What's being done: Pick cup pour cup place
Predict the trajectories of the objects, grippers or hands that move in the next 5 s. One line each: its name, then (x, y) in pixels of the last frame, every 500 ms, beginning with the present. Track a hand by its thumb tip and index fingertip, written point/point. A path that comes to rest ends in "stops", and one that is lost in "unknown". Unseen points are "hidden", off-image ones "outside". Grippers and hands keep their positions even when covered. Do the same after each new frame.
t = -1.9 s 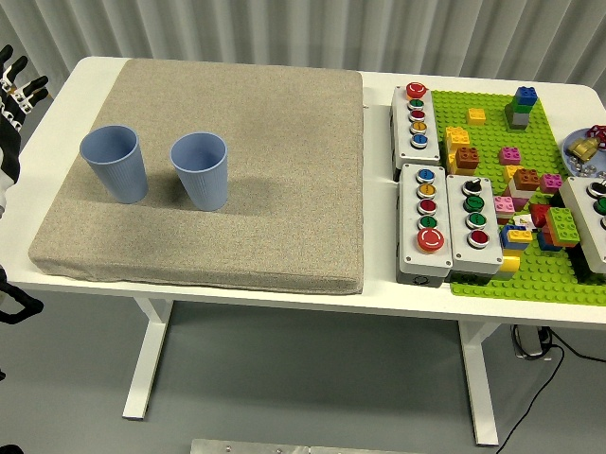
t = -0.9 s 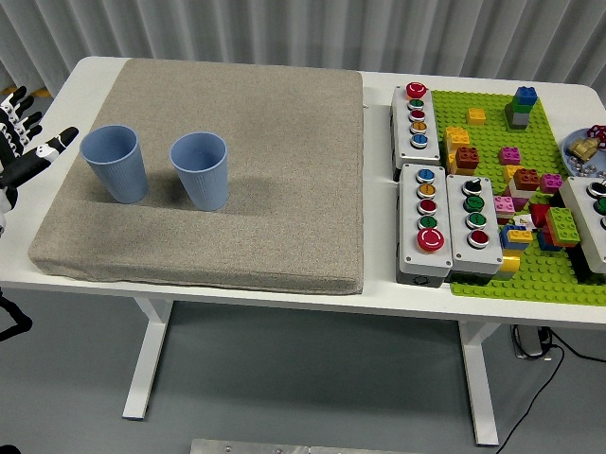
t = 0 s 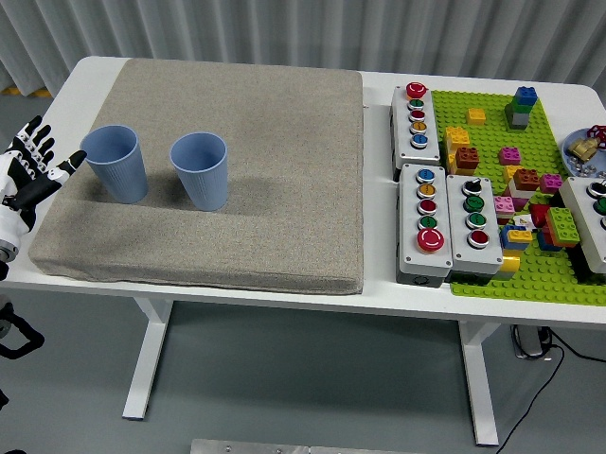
five-fingered robot hand: (84, 153)/(41, 117) (89, 168)/(44, 125) (98, 175)/(57, 138) (109, 175)/(69, 138) (115, 174)/(76, 137) (119, 176)/(81, 139) (123, 178)/(85, 141) (125, 174)/(87, 137) (127, 170)/(90, 134) (130, 169)/(93, 134) (136, 171)/(99, 139)

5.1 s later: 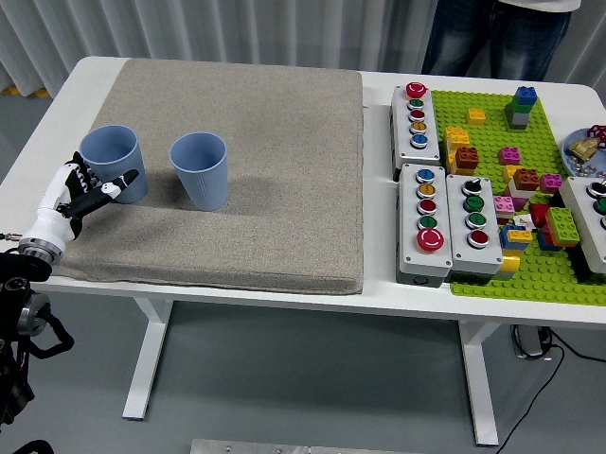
blue ribbed plastic cup: (115, 163) (115, 163) (118, 161) (120, 161) (117, 161) (115, 160) (110, 150) (102, 135) (115, 131) (126, 126) (134, 123)
five-fingered robot hand: (137, 172)/(100, 140) (137, 175)/(101, 143) (144, 166)/(107, 137) (149, 166)/(112, 138) (144, 169)/(111, 143) (140, 165)/(110, 143) (136, 155)/(105, 133) (131, 146)/(97, 115) (143, 148)/(110, 106) (151, 149)/(120, 96) (156, 148)/(127, 92)

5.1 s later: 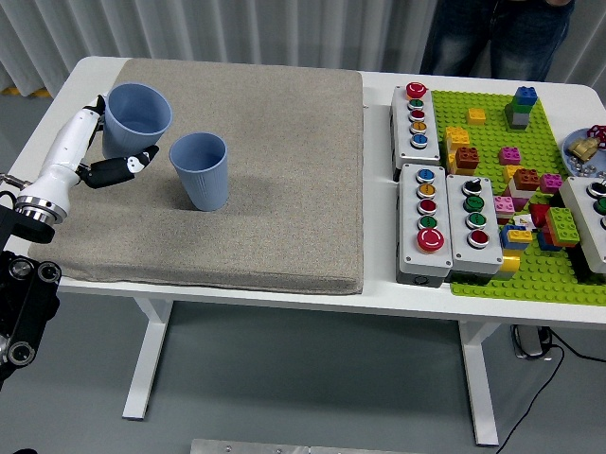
blue ribbed plastic cup: (135, 122) (139, 124) (139, 123) (144, 125) (147, 118) (145, 116) (144, 121) (144, 122) (147, 123) (150, 124) (152, 124)
five-fingered robot hand: (157, 148)/(129, 91) (159, 152)/(135, 91) (158, 151)/(137, 89) (162, 154)/(143, 90) (164, 149)/(148, 81) (162, 147)/(148, 79) (160, 151)/(146, 86) (158, 153)/(147, 86) (160, 154)/(151, 87) (162, 155)/(155, 88) (163, 155)/(157, 88)

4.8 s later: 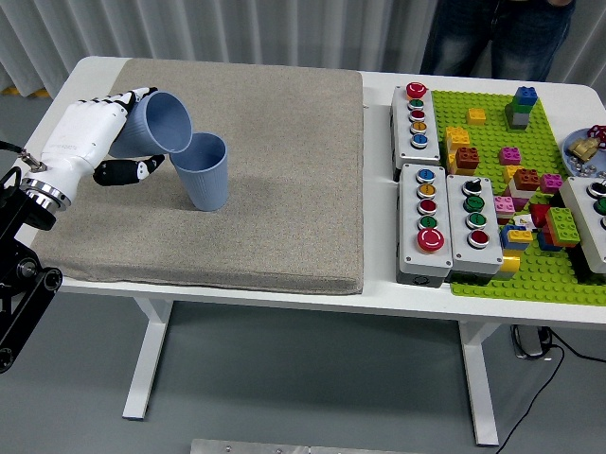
five-fingered robot hand: (163, 156)/(156, 89) (164, 154)/(158, 87) (165, 153)/(160, 86) (163, 155)/(160, 89) (163, 156)/(162, 90) (165, 156)/(165, 90) (166, 158)/(167, 92) (167, 157)/(168, 92) (168, 154)/(169, 89) stops

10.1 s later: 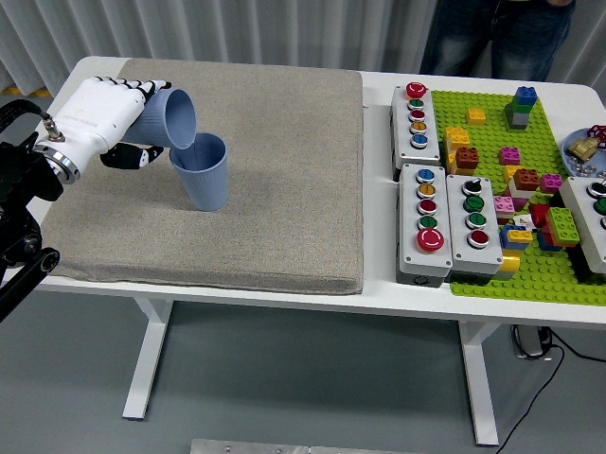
blue ribbed plastic cup: (156, 117) (155, 117) (156, 114) (156, 109) (154, 101) (147, 93) (141, 93) (133, 125) (127, 152) (123, 163) (125, 160)
five-fingered robot hand: (162, 148)/(170, 85) (161, 148)/(170, 85) (162, 145)/(169, 81) (162, 139)/(169, 75) (162, 132)/(163, 64) (159, 123)/(151, 57) (162, 120)/(133, 63) (158, 141)/(123, 100) (154, 159)/(116, 134) (150, 167)/(113, 147) (151, 166)/(114, 144)

